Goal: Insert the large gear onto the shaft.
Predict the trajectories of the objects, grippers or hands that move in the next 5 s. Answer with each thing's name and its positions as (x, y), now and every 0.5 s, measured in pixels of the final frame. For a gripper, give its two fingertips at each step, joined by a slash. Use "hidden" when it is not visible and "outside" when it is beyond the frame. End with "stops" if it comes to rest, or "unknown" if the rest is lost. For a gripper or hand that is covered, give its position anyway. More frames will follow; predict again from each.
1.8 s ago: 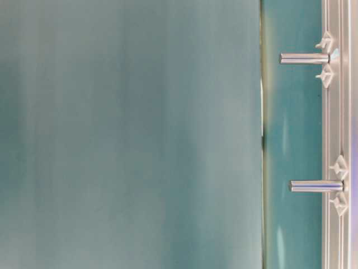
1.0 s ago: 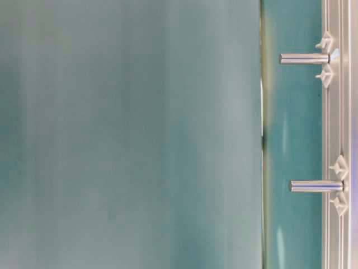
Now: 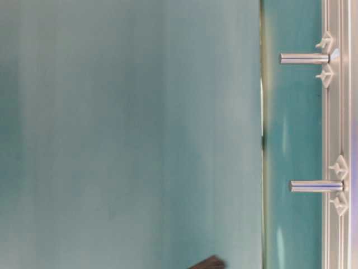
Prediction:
robot's left gripper: (205, 261)/(205, 264) (283, 232)/(284, 234) (343, 213)/(345, 214) outside outside outside outside outside outside outside outside

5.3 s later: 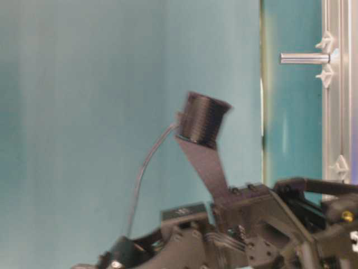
large blue gear: hidden hidden hidden hidden hidden hidden (357, 196) (334, 178) (288, 145) (262, 118) (269, 89)
robot's left gripper: outside outside outside outside outside outside (337, 190)/outside (291, 168)/(326, 186) (238, 127)/(255, 128) (212, 111)/(224, 107) (227, 76)/(244, 69)

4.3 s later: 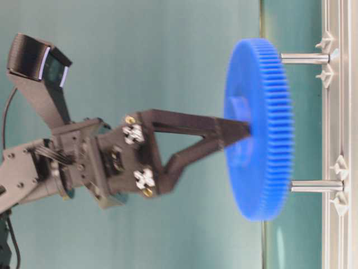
large blue gear: (259, 129) (266, 100) (274, 71) (283, 51) (284, 49) (282, 53) (282, 56) (282, 57) (283, 57) (302, 57) (320, 58)
robot's left gripper: (217, 122)/(229, 118) (223, 89)/(238, 83) (231, 60)/(248, 50) (247, 47)/(268, 35) (250, 49)/(270, 37) (247, 54)/(266, 42) (253, 64)/(273, 54) (249, 56)/(268, 45) (248, 56)/(268, 46) (248, 54)/(268, 44) (244, 51)/(265, 38)

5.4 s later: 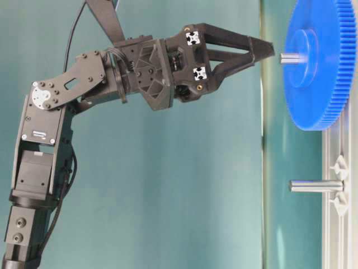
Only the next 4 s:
robot's left gripper: (244, 51)/(265, 38) (245, 51)/(266, 37) (226, 51)/(244, 37) (192, 74)/(200, 60) (172, 104)/(175, 95) (163, 139)/(163, 138) (155, 156)/(152, 158) (148, 147)/(142, 146) (149, 146)/(141, 141)

